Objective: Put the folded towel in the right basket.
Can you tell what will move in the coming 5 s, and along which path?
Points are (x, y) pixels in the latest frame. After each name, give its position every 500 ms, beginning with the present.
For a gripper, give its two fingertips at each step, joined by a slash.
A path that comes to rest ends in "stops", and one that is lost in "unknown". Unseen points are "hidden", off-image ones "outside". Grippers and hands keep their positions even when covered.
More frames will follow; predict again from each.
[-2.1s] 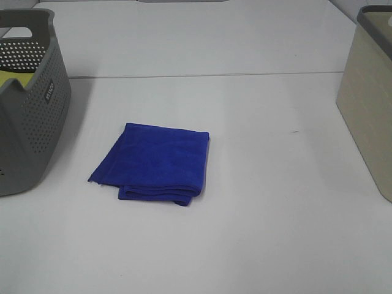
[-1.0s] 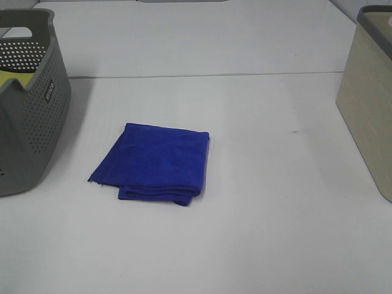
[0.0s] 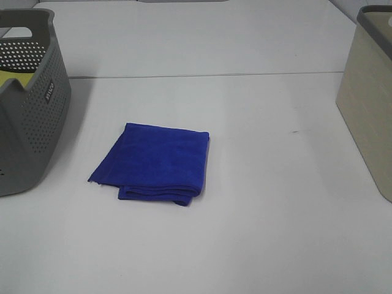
black robot gripper: outside outside outside outside outside outside outside (232, 23)/(271, 55) (187, 83)/(230, 112) (187, 122)/(227, 149) (187, 141)/(224, 166)

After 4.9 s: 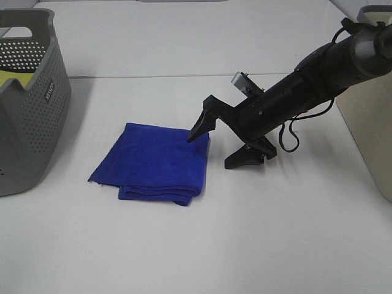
folded blue towel: (156, 163) (145, 162) (123, 161) (108, 159) (108, 158) (146, 93) (242, 24) (346, 24) hidden hidden hidden
beige basket with grey rim: (371, 98) (371, 98) (371, 98) (371, 98) (371, 98) (371, 98) (371, 98) (371, 98) (371, 98) (374, 103) (376, 107)
black robot gripper: (187, 141)/(225, 166) (169, 142)/(205, 168) (137, 146)/(169, 174) (138, 168)/(146, 172) (135, 151)/(142, 154) (167, 65)/(173, 72) outside outside outside outside outside

